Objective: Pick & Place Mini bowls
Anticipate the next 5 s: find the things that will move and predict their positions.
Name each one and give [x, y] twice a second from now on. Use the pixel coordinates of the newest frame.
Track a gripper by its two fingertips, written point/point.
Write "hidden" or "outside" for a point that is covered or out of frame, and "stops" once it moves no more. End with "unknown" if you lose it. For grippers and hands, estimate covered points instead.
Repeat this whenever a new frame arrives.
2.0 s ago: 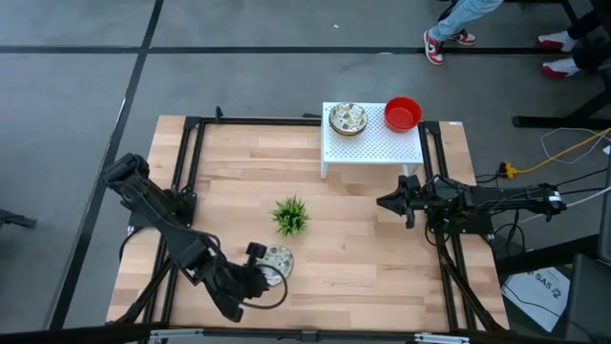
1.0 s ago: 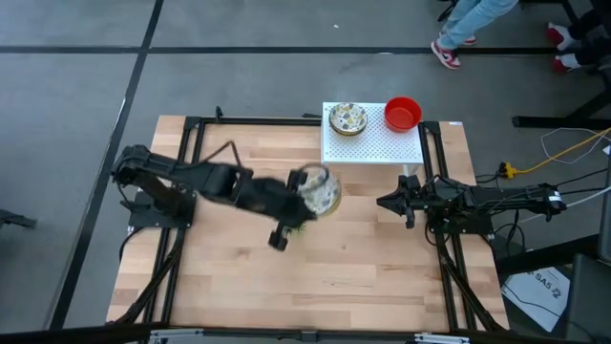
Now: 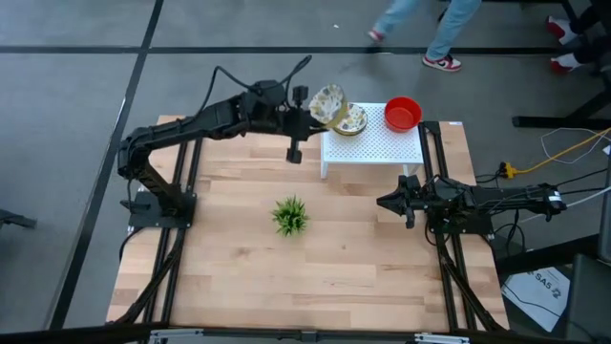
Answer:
floral patterned mini bowl: [328, 106] [336, 101] [344, 97] [347, 103] [349, 107] [349, 108] [349, 112] stops
robot's left gripper: [327, 128]/[327, 128] [328, 116]/[328, 116] [342, 115]/[342, 115] [343, 114]/[343, 114] [346, 125]/[346, 125] [345, 123]/[345, 124] [346, 122]/[346, 126] [350, 120]/[349, 128] [355, 114]/[355, 125] [341, 112]/[341, 123] [333, 142]/[333, 152]

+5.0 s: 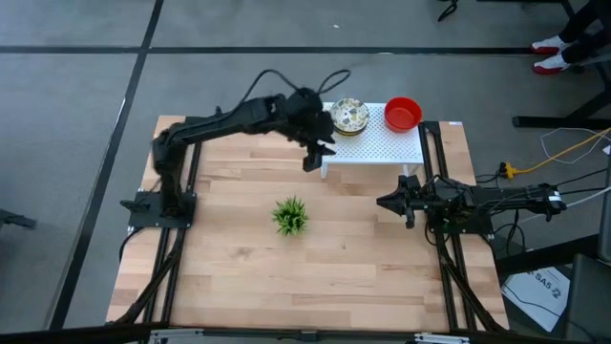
robot's left gripper: [333, 142]/[333, 152] [272, 155]/[275, 163] [251, 167]/[254, 173] [242, 172]/[245, 179] [236, 165]/[239, 172] [238, 162]/[241, 170] stops

